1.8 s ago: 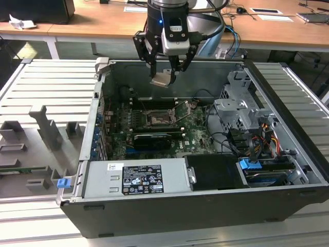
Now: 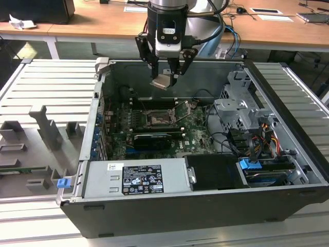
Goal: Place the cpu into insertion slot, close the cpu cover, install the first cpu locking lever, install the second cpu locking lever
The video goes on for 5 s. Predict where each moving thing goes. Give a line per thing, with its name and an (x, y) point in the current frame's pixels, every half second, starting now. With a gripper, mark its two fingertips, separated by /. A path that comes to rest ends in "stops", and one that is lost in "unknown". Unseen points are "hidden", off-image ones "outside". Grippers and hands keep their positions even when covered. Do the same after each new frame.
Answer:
gripper: (171, 87)/(156, 80) (171, 87)/(156, 81) (171, 88)/(157, 81) (171, 89)/(157, 81) (171, 89)/(158, 82) (171, 90)/(158, 82) (171, 91)/(159, 82) (171, 91)/(159, 83) stops

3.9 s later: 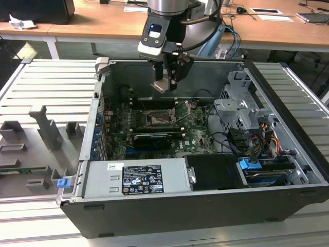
square silver CPU: (163, 85) (164, 86) (164, 86) (164, 87) (164, 87) (164, 88) (164, 88) (164, 89) (164, 89) stops
gripper: (171, 92)/(159, 83) (171, 93)/(160, 83) (171, 94)/(161, 84) (170, 94)/(161, 84) (170, 95)/(162, 85) (170, 96)/(163, 85) (169, 96)/(163, 85) (169, 97)/(164, 86) (169, 97)/(164, 86) stops

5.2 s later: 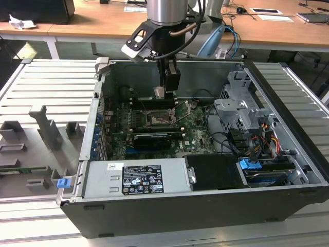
square silver CPU: (164, 92) (164, 93) (164, 93) (164, 94) (164, 96) (163, 97) (163, 99) (163, 101) (162, 103) (162, 105) (162, 108)
gripper: (168, 100)/(164, 89) (168, 101)/(164, 90) (168, 102)/(164, 91) (168, 102)/(164, 91) (168, 104)/(164, 93) (167, 105)/(164, 94) (167, 107)/(164, 95) (167, 108)/(164, 97) (166, 110)/(164, 99) (166, 113)/(164, 102) (165, 116)/(163, 105)

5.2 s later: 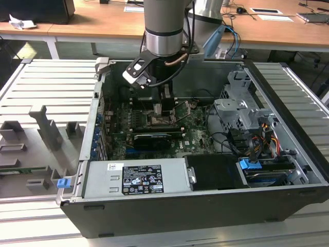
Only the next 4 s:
square silver CPU: (161, 109) (161, 109) (160, 110) (159, 111) (159, 112) (159, 113) stops
gripper: (165, 118)/(163, 106) (164, 117)/(162, 106) (163, 118)/(162, 107) (162, 119)/(161, 108) (162, 120)/(160, 109) (161, 121)/(160, 110) (161, 122)/(160, 111) stops

